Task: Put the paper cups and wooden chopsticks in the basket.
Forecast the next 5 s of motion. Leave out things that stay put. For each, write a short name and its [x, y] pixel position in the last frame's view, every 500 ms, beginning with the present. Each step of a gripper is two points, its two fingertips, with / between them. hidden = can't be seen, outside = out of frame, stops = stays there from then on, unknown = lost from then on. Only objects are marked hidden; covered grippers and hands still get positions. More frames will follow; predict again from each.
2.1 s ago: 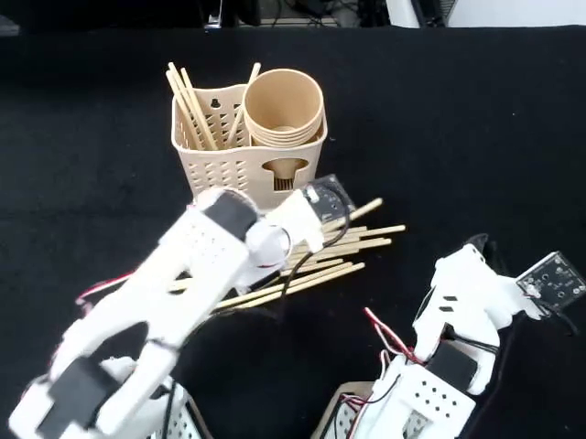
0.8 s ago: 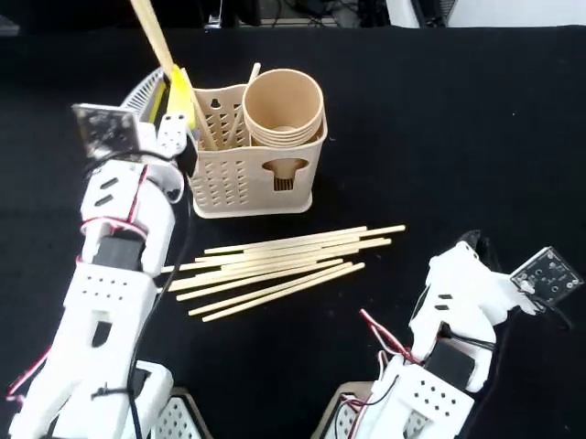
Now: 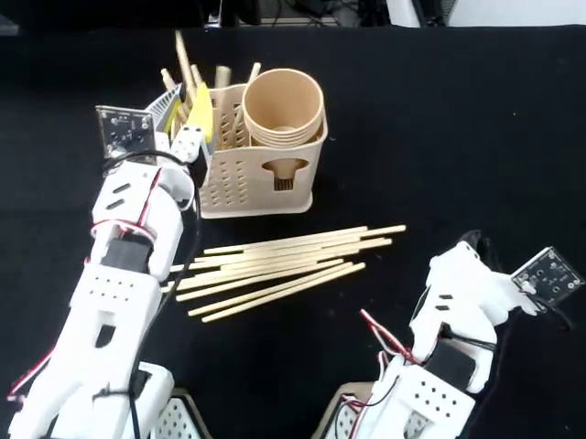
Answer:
wooden chopstick: [197, 102] [223, 124] stops
wooden chopstick: [216, 128] [232, 131] stops
wooden chopstick: [284, 293] [284, 293] [284, 293] [284, 293] [284, 293] [286, 296] [286, 305] [288, 310] [291, 315] [296, 320] [297, 321]
wooden chopstick: [270, 288] [270, 288] [270, 288] [270, 288] [272, 289] [278, 292] [285, 293] [281, 300] [277, 306] stops
left gripper: [181, 83]/[203, 82] [151, 134]/[177, 134] [207, 238]/[220, 254] [231, 281]/[241, 306] [240, 293]/[250, 318] [248, 303]/[256, 323] [244, 309]/[254, 329] [249, 307]/[258, 329] [253, 305]/[262, 329] [259, 304]/[269, 327] [265, 301]/[275, 324]
right gripper: [469, 234]/[479, 231] [469, 234]/[479, 231] [461, 231]/[470, 229] stops

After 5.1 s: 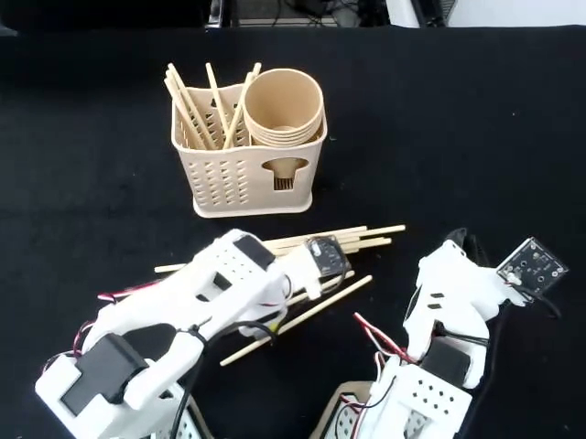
wooden chopstick: [297, 321] [297, 321] [297, 321] [297, 321] [297, 321] [294, 319] [293, 318] [292, 306] [273, 265] [229, 205] [216, 126]
wooden chopstick: [277, 308] [277, 308] [277, 308] [277, 308] [277, 308] [284, 319] [285, 321] [283, 310] [264, 272] [223, 214] [214, 141]
left gripper: [266, 300]/[277, 324] [270, 294]/[283, 318] [276, 298]/[288, 321] [278, 304]/[290, 331] [275, 300]/[287, 327] [283, 312]/[293, 329] [287, 315]/[294, 325] [284, 306]/[289, 314] [261, 267]/[269, 274] [219, 207]/[231, 212] [208, 130]/[223, 133]

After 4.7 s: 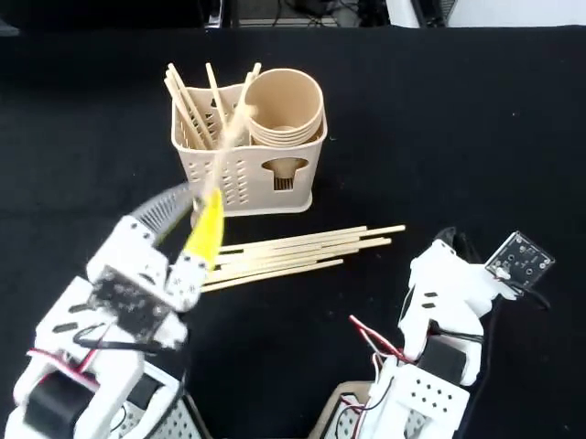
wooden chopstick: [211, 181] [220, 90] [202, 79] [221, 120] [228, 136] stops
wooden chopstick: [207, 191] [218, 108] [203, 91] [211, 124] [202, 134] stops
left gripper: [201, 183]/[216, 187] [212, 95]/[228, 96] [197, 90]/[211, 89] [172, 96]/[198, 97] [116, 158]/[139, 161] [109, 271]/[125, 276] [120, 290]/[136, 292] [123, 295]/[138, 297] stops
right gripper: [445, 230]/[454, 228] [445, 230]/[454, 228] [437, 228]/[446, 225] [434, 226]/[443, 224] [421, 227]/[431, 225] [368, 227]/[379, 227] [329, 231]/[341, 233] [273, 276]/[282, 260] [257, 288]/[267, 266] stops

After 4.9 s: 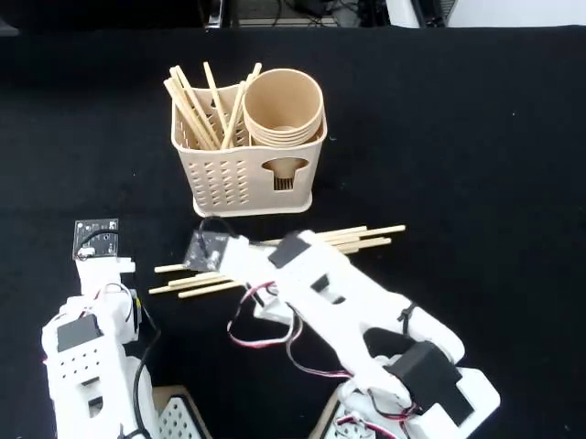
wooden chopstick: [233, 277] [233, 281] [233, 285] [233, 286] [234, 294] [230, 290] [230, 291] [231, 297] [229, 296] [216, 271] [177, 201]
wooden chopstick: [262, 279] [262, 282] [262, 286] [263, 288] [264, 298] [259, 296] [250, 309] [242, 332] stops
wooden chopstick: [252, 271] [252, 276] [253, 281] [253, 282] [256, 292] [255, 291] [256, 297] [260, 308] stops
wooden chopstick: [277, 263] [278, 267] [279, 271] [280, 272] [280, 292] [277, 295] [275, 297] [275, 304] stops
wooden chopstick: [303, 253] [304, 257] [305, 261] [304, 260] [303, 283] [303, 290] stops
wooden chopstick: [309, 254] [311, 261] [313, 268] [314, 273] [314, 305] [315, 314] [315, 315] [317, 319] [317, 320] [301, 295] [260, 238]
right gripper: [257, 289]/[266, 265] [256, 291]/[263, 269] [255, 292]/[261, 272] [254, 293]/[259, 275] [252, 298]/[258, 285] [248, 295]/[254, 283] [251, 299]/[256, 285] [255, 308]/[261, 292] [250, 304]/[255, 292] [242, 282]/[247, 273] [217, 222]/[223, 213]

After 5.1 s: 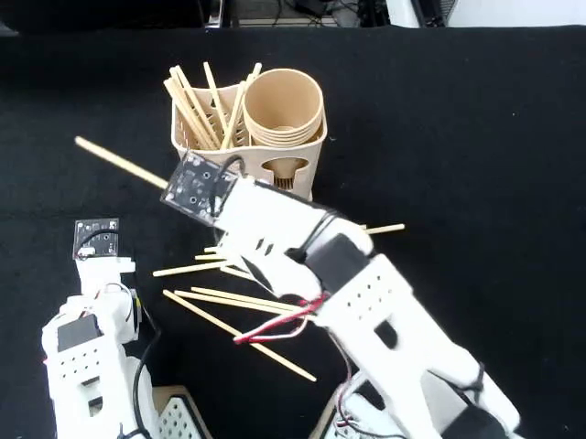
wooden chopstick: [169, 187] [188, 87] [195, 72] [201, 62] [200, 77] [199, 105] [198, 137] stops
wooden chopstick: [252, 227] [229, 147] [224, 123] [220, 102] [214, 123] [205, 143] [195, 151] stops
right gripper: [211, 210]/[218, 201] [200, 123]/[215, 115] [195, 91]/[210, 84] [190, 62]/[204, 57] [196, 85]/[211, 78] [201, 102]/[222, 91] [218, 178]/[243, 161] [239, 288]/[256, 266] [245, 311]/[261, 287] [252, 334]/[266, 308] [252, 347]/[266, 319]

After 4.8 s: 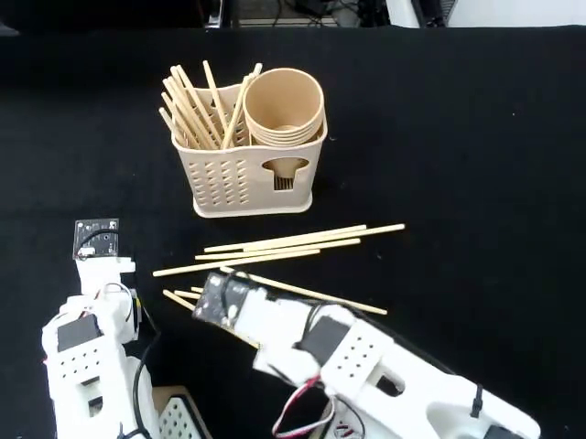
wooden chopstick: [240, 336] [240, 336] [244, 322] [248, 310] [249, 308] stops
wooden chopstick: [259, 308] [259, 308] [262, 300] [266, 288] [268, 282] [268, 282] [267, 281] [270, 283] [273, 303] [273, 303] [274, 298]
wooden chopstick: [275, 305] [275, 305] [277, 296] [281, 284] [282, 279] [282, 278] [280, 282] [270, 282] [283, 303] stops
wooden chopstick: [303, 290] [303, 290] [305, 286] [306, 280] [306, 277] [305, 276] [300, 283] [296, 292] stops
right gripper: [255, 348]/[269, 320] [248, 345]/[261, 317] [247, 327]/[258, 302] [250, 310]/[259, 287] [255, 293]/[263, 273] [258, 286]/[265, 268] [256, 286]/[262, 274] [262, 283]/[267, 273] [264, 302]/[272, 279] [257, 316]/[266, 289] [256, 312]/[264, 289]

